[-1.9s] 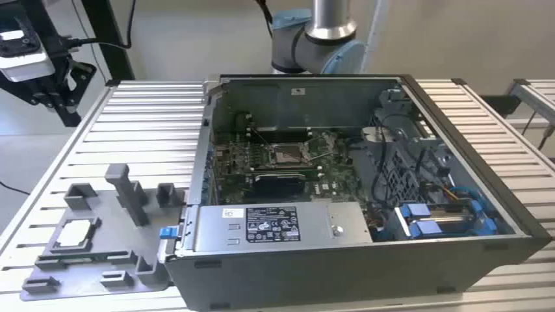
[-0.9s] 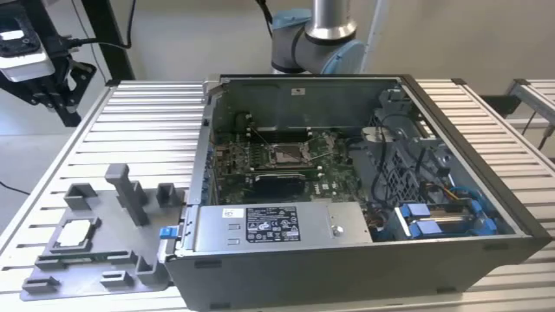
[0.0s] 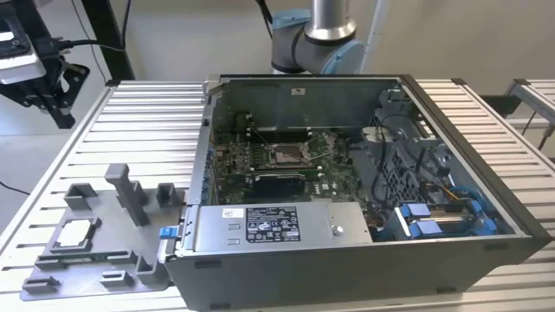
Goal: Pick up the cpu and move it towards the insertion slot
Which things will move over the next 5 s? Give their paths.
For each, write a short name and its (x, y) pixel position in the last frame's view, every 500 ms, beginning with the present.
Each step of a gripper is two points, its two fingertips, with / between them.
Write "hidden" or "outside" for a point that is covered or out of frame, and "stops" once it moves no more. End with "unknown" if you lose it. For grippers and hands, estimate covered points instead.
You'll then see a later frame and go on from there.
gripper: (67, 126)/(67, 126) (58, 130)/(58, 130) (50, 134)/(50, 134) (43, 140)/(43, 140) (39, 144)/(39, 144) (35, 146)/(35, 146) (35, 146)/(35, 146) (35, 146)/(35, 146) (63, 139)/outside stops

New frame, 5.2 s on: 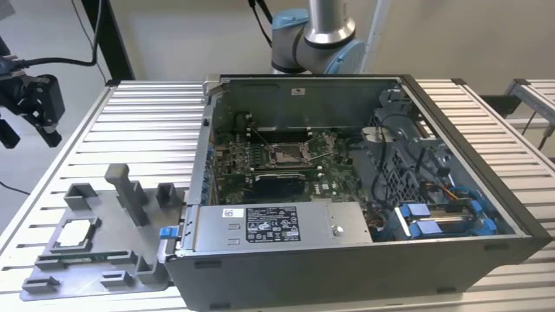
gripper: (63, 139)/outside (66, 143)/outside (67, 148)/(1, 150) (68, 153)/(3, 155) (70, 157)/(6, 160) (72, 163)/(8, 166) (74, 167)/(11, 171) (76, 172)/(14, 175) (78, 176)/(17, 180) (79, 180)/(18, 184) (79, 184)/(19, 188)

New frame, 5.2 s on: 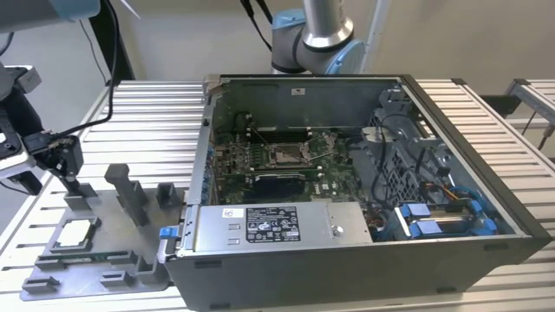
gripper: (79, 186)/(19, 189) (80, 190)/(20, 193) (81, 193)/(21, 197) (82, 196)/(23, 200) (83, 198)/(24, 202) (83, 201)/(25, 204) (84, 203)/(26, 207) (84, 206)/(27, 210) (85, 209)/(27, 213) (85, 212)/(28, 216) (86, 214)/(29, 218)

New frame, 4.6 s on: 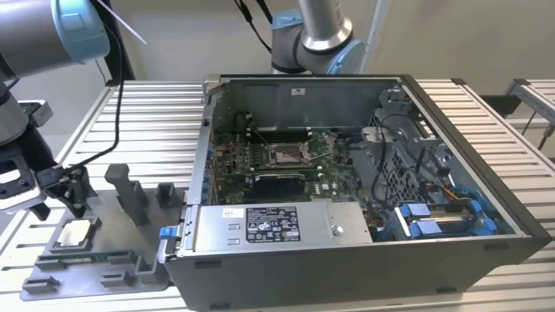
gripper: (85, 212)/(28, 216) (86, 215)/(29, 219) (87, 218)/(30, 222) (88, 220)/(32, 224) (90, 222)/(34, 226) (92, 224)/(36, 228) (93, 227)/(38, 231) (94, 228)/(39, 233) stops

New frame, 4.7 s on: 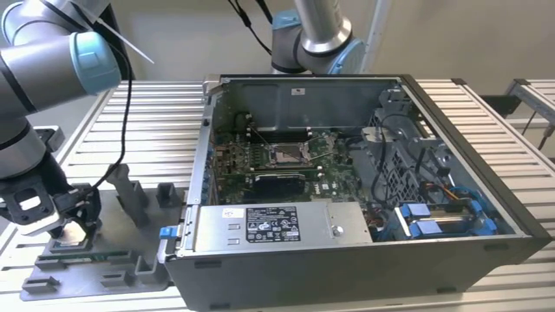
silver square CPU chip: (75, 232) (75, 232) (75, 232) (75, 232) (75, 232) (75, 232) (74, 231) (69, 226) (63, 221) (58, 216) (52, 209)
gripper: (95, 230)/(41, 235) (95, 231)/(41, 235) (95, 231)/(41, 236) (95, 231)/(40, 236) (95, 231)/(40, 236) (71, 237)/(71, 237) (71, 237)/(71, 237) (69, 235)/(69, 235) (65, 230)/(65, 230) (59, 223)/(59, 223) (53, 215)/(53, 215)

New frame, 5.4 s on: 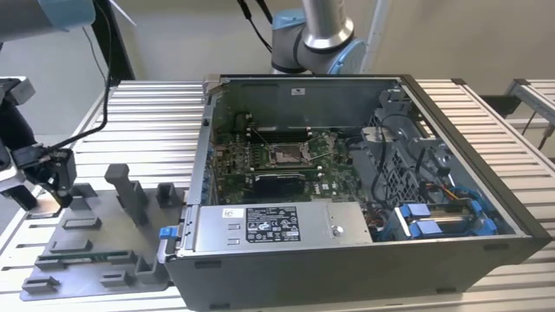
silver square CPU chip: (46, 204) (38, 195) (32, 187) (26, 180) (20, 172) (14, 165) (9, 158) (22, 157) (35, 157) (49, 157) (65, 156)
gripper: (47, 208)/(47, 208) (40, 199)/(40, 199) (32, 189)/(32, 189) (24, 178)/(24, 178) (15, 167)/(15, 167) (10, 161)/(10, 161) (11, 161)/(11, 161) (21, 161)/(21, 161) (37, 160)/(37, 160) (52, 160)/(52, 160) (67, 159)/(67, 159)

